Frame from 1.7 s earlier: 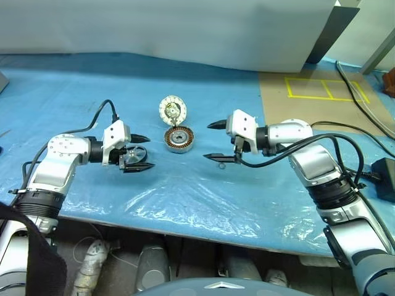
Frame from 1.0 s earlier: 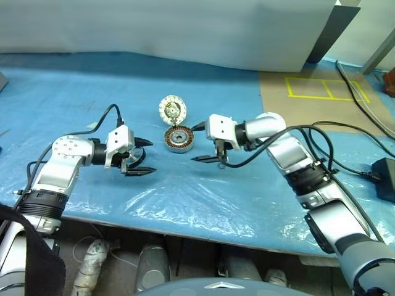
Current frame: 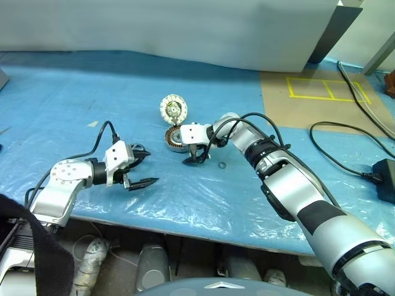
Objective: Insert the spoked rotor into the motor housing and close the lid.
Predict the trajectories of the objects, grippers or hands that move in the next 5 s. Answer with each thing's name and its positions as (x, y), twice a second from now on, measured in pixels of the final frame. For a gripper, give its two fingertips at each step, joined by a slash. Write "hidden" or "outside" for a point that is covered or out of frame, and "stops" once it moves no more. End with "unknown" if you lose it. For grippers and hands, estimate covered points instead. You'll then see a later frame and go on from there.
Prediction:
motor housing with copper coils: (179, 139) (181, 149) (183, 158) (185, 166) stops
round gray lid with circuit board: (173, 109) (175, 118) (177, 127) (178, 134) stops
small dark ring washer: (222, 166) hidden hidden hidden hidden (221, 166) (221, 166) (220, 168) (220, 168) (206, 164) (191, 164)
left gripper: (151, 154)/(159, 179) (156, 157)/(163, 183) (162, 160)/(168, 186) (166, 163)/(171, 190) (167, 165)/(171, 192) (169, 166)/(174, 193) (169, 166)/(173, 193) (168, 166)/(171, 194) stops
right gripper: (183, 136)/(182, 162) (184, 143)/(183, 168) (185, 151)/(185, 173) (187, 156)/(186, 178) (190, 155)/(187, 178) (215, 149)/(205, 168) (228, 152)/(215, 168) (223, 161)/(216, 172) (221, 166)/(217, 172) (208, 161)/(205, 168) (192, 160)/(190, 169)

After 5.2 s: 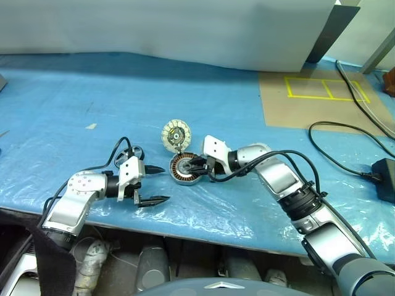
left gripper: (165, 171)/(170, 197) (166, 169)/(171, 196) (167, 169)/(172, 196) (167, 171)/(171, 199) (167, 173)/(171, 200) (169, 172)/(173, 200) (171, 170)/(176, 198) (150, 157)/(159, 183) (130, 143)/(139, 165) (132, 137)/(135, 161) (134, 146)/(132, 168)
right gripper: (188, 162)/(186, 171) (186, 161)/(185, 170) (187, 160)/(185, 170) (187, 160)/(185, 170) (186, 157)/(185, 167) (183, 155)/(184, 159) (185, 160)/(185, 162) (190, 156)/(190, 158) (197, 156)/(197, 158) (202, 162)/(202, 164) (205, 164)/(205, 166)

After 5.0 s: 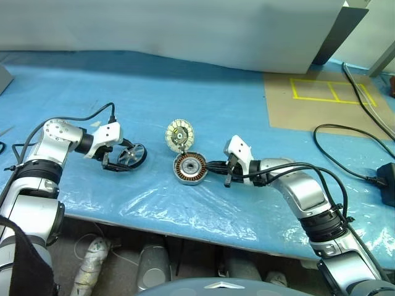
spoked rotor: (132, 157) (135, 155) (143, 149) (172, 152) (182, 158) (184, 159) (185, 160) (189, 163) stops
left gripper: (134, 146)/(132, 168) (136, 147)/(136, 165) (146, 141)/(143, 162) (175, 142)/(171, 168) (183, 149)/(181, 173) (185, 151)/(183, 174) (186, 152)/(185, 176) (185, 149)/(184, 179) (176, 136)/(177, 164) (164, 124)/(168, 148) (154, 127)/(164, 148)
right gripper: (205, 164)/(205, 166) (206, 164)/(206, 166) (207, 164)/(207, 166) (218, 158)/(218, 160) (223, 162)/(223, 164) (223, 162)/(223, 165) (224, 163)/(224, 166) (225, 163)/(225, 166) (217, 152)/(217, 155) (200, 146)/(200, 149) (186, 160)/(186, 163)

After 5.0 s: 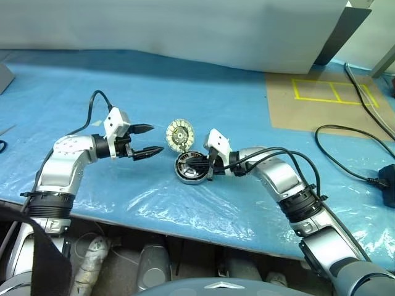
round gray lid with circuit board: (180, 136) (180, 136) (180, 136) (180, 136) (182, 136) (183, 136) (198, 163) stops
left gripper: (154, 127)/(164, 148) (156, 125)/(166, 146) (159, 128)/(168, 148) (159, 116)/(170, 132) (166, 124)/(169, 128) (186, 119)/(187, 120) (201, 150)/(201, 153) (196, 164)/(196, 167) (182, 137)/(182, 139) (177, 148)/(177, 150) (178, 151)/(178, 153)
right gripper: (186, 160)/(186, 163) (189, 165)/(189, 167) (186, 168)/(186, 171) (200, 159)/(200, 161) (210, 165)/(210, 167) (214, 169)/(214, 171) (218, 170)/(218, 171) (219, 166)/(219, 168) (214, 148)/(210, 161) (199, 150)/(193, 175) (196, 152)/(190, 173)

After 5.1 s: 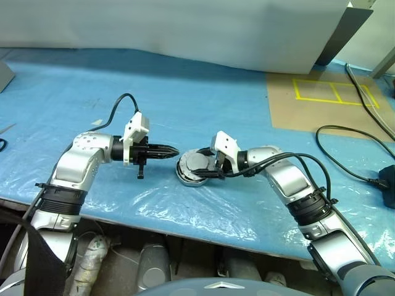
motor housing with copper coils: (193, 171) (194, 168) (196, 164) (196, 160) (193, 160) (190, 158) (188, 157) (186, 158) (182, 159) stops
round gray lid with circuit board: (197, 163) (199, 160) (202, 157) (202, 154) (195, 154) (191, 153) (189, 152) (188, 153) (186, 154) stops
spoked rotor: (193, 168) (194, 165) (196, 161) (196, 158) hidden hidden hidden hidden hidden hidden hidden
right gripper: (196, 152)/(191, 171) (199, 148)/(193, 168) (202, 144)/(196, 164) (204, 142)/(196, 159) (198, 142)/(189, 158) (197, 142)/(185, 154) (195, 141)/(183, 154) (192, 142)/(180, 156) (187, 143)/(175, 158) stops

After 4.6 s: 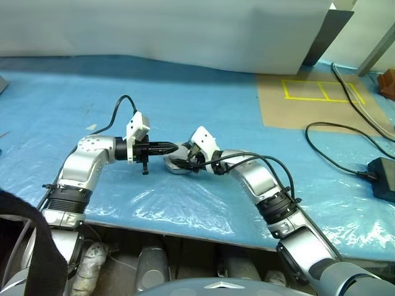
motor housing with copper coils: (179, 159) (182, 160) (185, 160) (185, 161) (185, 161) (185, 160) (186, 160) (188, 161) (189, 163) (188, 161) (186, 161)
round gray lid with circuit board: (183, 155) (185, 155) (186, 156) (187, 157) (187, 156) (186, 156) (187, 157) (188, 157) (191, 159) (189, 157) (188, 156)
left gripper: (178, 146)/(178, 148) (180, 146)/(180, 148) (181, 146)/(181, 148) (183, 151)/(183, 152) (184, 152)/(184, 154) (183, 149)/(183, 150) (177, 155)/(177, 157) (178, 157)/(178, 159) (180, 154)/(180, 155) (177, 153)/(177, 155) (175, 152)/(175, 154)
right gripper: (181, 145)/(170, 161) (185, 145)/(174, 161) (188, 145)/(178, 160) (187, 146)/(178, 164) (187, 146)/(178, 164) (186, 146)/(177, 163) (188, 146)/(178, 162) (190, 146)/(180, 162) (197, 146)/(186, 168) (210, 133)/(197, 147) (194, 152)/(193, 158)

